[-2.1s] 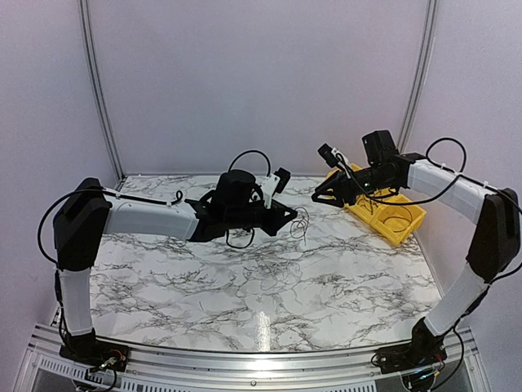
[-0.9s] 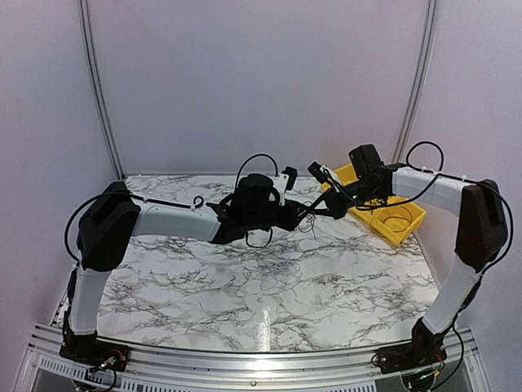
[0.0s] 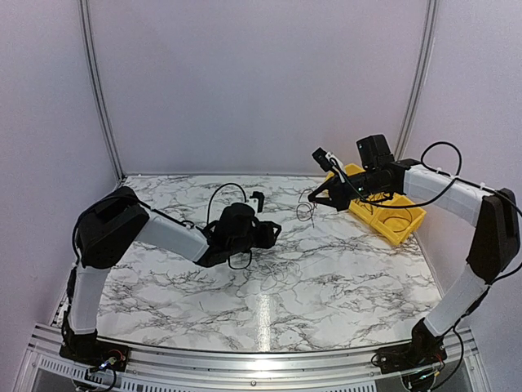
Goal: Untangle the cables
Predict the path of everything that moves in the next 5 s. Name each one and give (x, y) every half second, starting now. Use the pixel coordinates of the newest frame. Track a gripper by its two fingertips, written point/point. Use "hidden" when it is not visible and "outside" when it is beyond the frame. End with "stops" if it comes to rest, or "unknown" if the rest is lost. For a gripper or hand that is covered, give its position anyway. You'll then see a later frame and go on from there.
red cable: (306, 208) (307, 208) (307, 208) (307, 204) (310, 197) (362, 154) (378, 176) (391, 201) (400, 219) stops
robot's left gripper: (269, 228)/(279, 228) (289, 203)/(299, 203) (298, 211)/(303, 211) (295, 214)/(299, 213) (293, 217)/(296, 216) (267, 232)/(271, 231) (253, 185)/(266, 183) (231, 210)/(247, 213) stops
robot's right gripper: (309, 199)/(309, 198) (310, 198)/(310, 198) (310, 198)/(310, 198) (308, 198)/(308, 198) (309, 187)/(309, 187) (366, 145)/(366, 145) (405, 181)/(405, 181) (405, 214)/(405, 214) (407, 215)/(407, 215) (405, 216)/(410, 215) (408, 199)/(415, 196)

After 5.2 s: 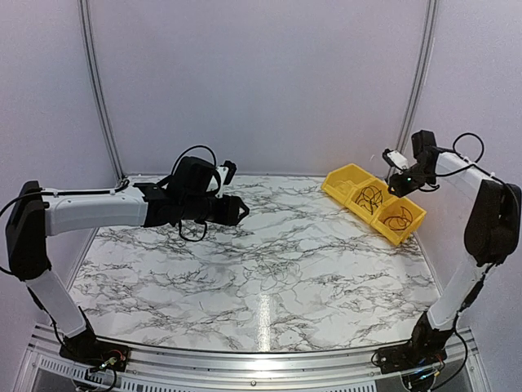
white cable: (279, 274) (279, 274) (279, 274) (276, 265) (269, 241) (267, 228) (266, 228) (263, 229) (266, 194) (274, 155) (281, 196)
white cable: (278, 271) (278, 271) (278, 271) (276, 263) (269, 243) (267, 233) (266, 233) (263, 235) (267, 216) (274, 196) (277, 221)
robot's left gripper: (232, 209)/(247, 212) (236, 230)/(250, 231) (209, 213)/(230, 213) (207, 210)/(229, 210) (211, 209)/(232, 209) (208, 184)/(228, 186) (226, 219)/(245, 220) (248, 220)/(266, 221) (254, 227)/(270, 224) (231, 237)/(246, 232) (218, 222)/(239, 220)
robot's right gripper: (388, 191)/(395, 188) (302, 223)/(304, 215) (270, 254)/(271, 246) (271, 258)/(272, 254) (268, 244)/(268, 244) (267, 201)/(267, 201) (269, 218)/(269, 217) (268, 218)/(268, 218) (268, 211)/(268, 211) (307, 116)/(307, 116) (286, 183)/(286, 183)

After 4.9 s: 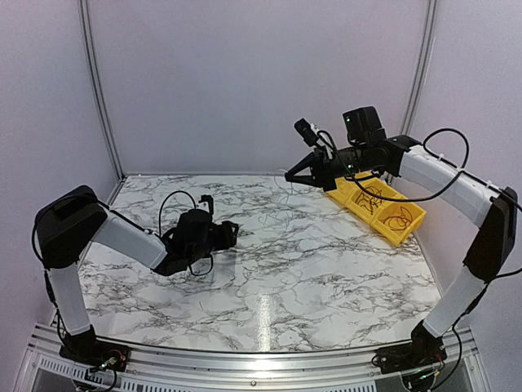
white cable: (281, 194) (279, 201) (279, 201) (278, 202) (278, 204) (277, 204) (282, 184) (304, 150) (323, 158) (334, 166) (346, 180)
white cable: (277, 219) (276, 226) (276, 226) (276, 226) (276, 230) (273, 244) (266, 254) stops
robot's left gripper: (221, 230)/(238, 227) (216, 203)/(239, 202) (267, 213)/(275, 218) (280, 206)/(291, 217) (285, 204)/(296, 214) (284, 228)/(286, 230) (273, 251)/(275, 252) (262, 252)/(270, 260) (243, 187)/(267, 199) (212, 181)/(229, 180) (213, 180)/(229, 180)
robot's right gripper: (287, 177)/(287, 177) (285, 183)/(285, 183) (285, 183)/(285, 183) (284, 184)/(284, 184) (283, 187)/(283, 187) (284, 184)/(284, 184) (295, 163)/(295, 163) (322, 119)/(322, 119) (337, 140)/(337, 140) (347, 151)/(347, 151) (359, 160)/(359, 160)

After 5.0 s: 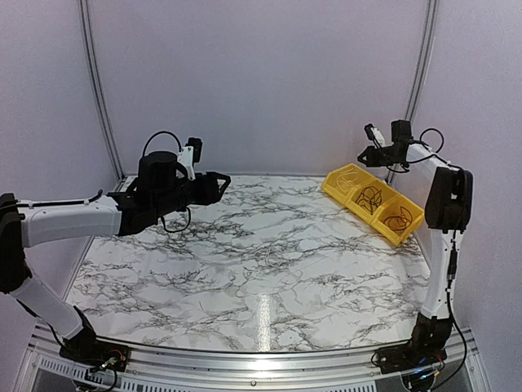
white cable: (269, 256) (269, 256) (269, 256) (269, 256) (269, 256) (269, 256) (269, 256) (269, 256) (270, 246) (275, 231) (277, 231)
robot's left gripper: (213, 180)/(229, 180) (213, 180)/(229, 180) (213, 181)/(230, 180) (214, 182)/(230, 182) (215, 183)/(231, 183) (218, 188)/(234, 188) (218, 188)/(234, 188) (218, 188)/(234, 188) (218, 189)/(234, 188) (241, 218)/(256, 224) (255, 228)/(269, 234)
robot's right gripper: (359, 159)/(359, 159) (358, 171)/(358, 171) (359, 177)/(359, 177) (358, 178)/(360, 178) (366, 159)/(375, 158) (299, 201)/(303, 197) (274, 250)/(278, 243) (272, 247)/(274, 245) (273, 247)/(273, 247) (278, 217)/(278, 217) (280, 222)/(280, 222)

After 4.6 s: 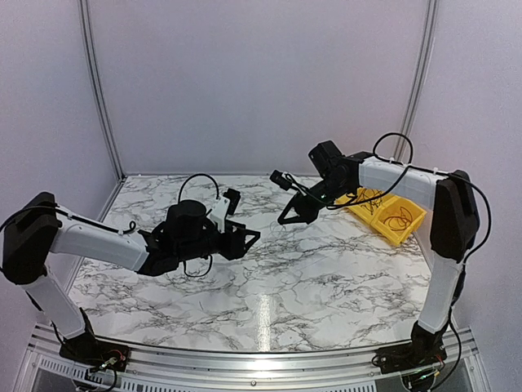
white cable: (278, 231) (277, 231) (276, 231) (276, 231) (277, 231) (275, 230) (272, 214) (272, 210) (272, 219) stops
robot's left gripper: (244, 227)/(258, 234) (258, 227)/(271, 232) (271, 223)/(272, 223) (271, 225)/(271, 225) (273, 225)/(273, 225) (274, 216)/(279, 217) (271, 230)/(272, 230) (251, 244)/(258, 245) (242, 218)/(254, 220) (264, 219)/(272, 222) (274, 216)/(277, 216)
robot's right gripper: (280, 221)/(280, 221) (280, 222)/(280, 222) (280, 222)/(280, 221) (283, 229)/(285, 222) (278, 230)/(280, 225) (277, 227)/(277, 227) (278, 211)/(278, 211) (285, 196)/(285, 196) (283, 209)/(283, 209) stops

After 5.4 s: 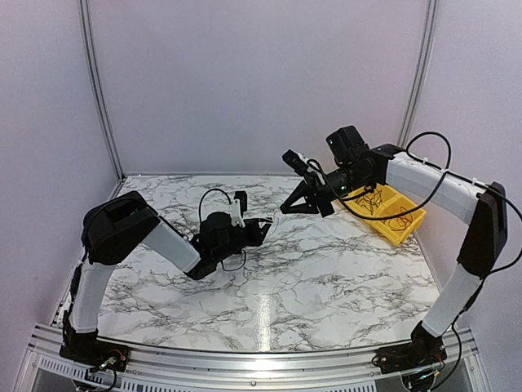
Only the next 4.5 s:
white cable: (273, 221) (278, 213) (288, 193) (296, 176) (313, 152) (347, 130) (357, 153) (356, 168) (348, 180) (343, 185)
robot's left gripper: (269, 221)/(270, 221) (263, 232)/(263, 232) (261, 232)/(261, 232) (242, 232)/(243, 231) (230, 232)/(233, 231) (223, 236)/(228, 234) (231, 236)/(236, 234) (233, 237)/(237, 235) (234, 239)/(238, 237) (235, 242)/(239, 240)
robot's right gripper: (282, 210)/(282, 210) (290, 200)/(290, 200) (307, 171)/(307, 171) (328, 145)/(328, 145) (350, 103)/(350, 103) (359, 83)/(359, 83) (364, 107)/(364, 106) (376, 131)/(377, 131) (361, 157)/(361, 157) (345, 178)/(347, 178)

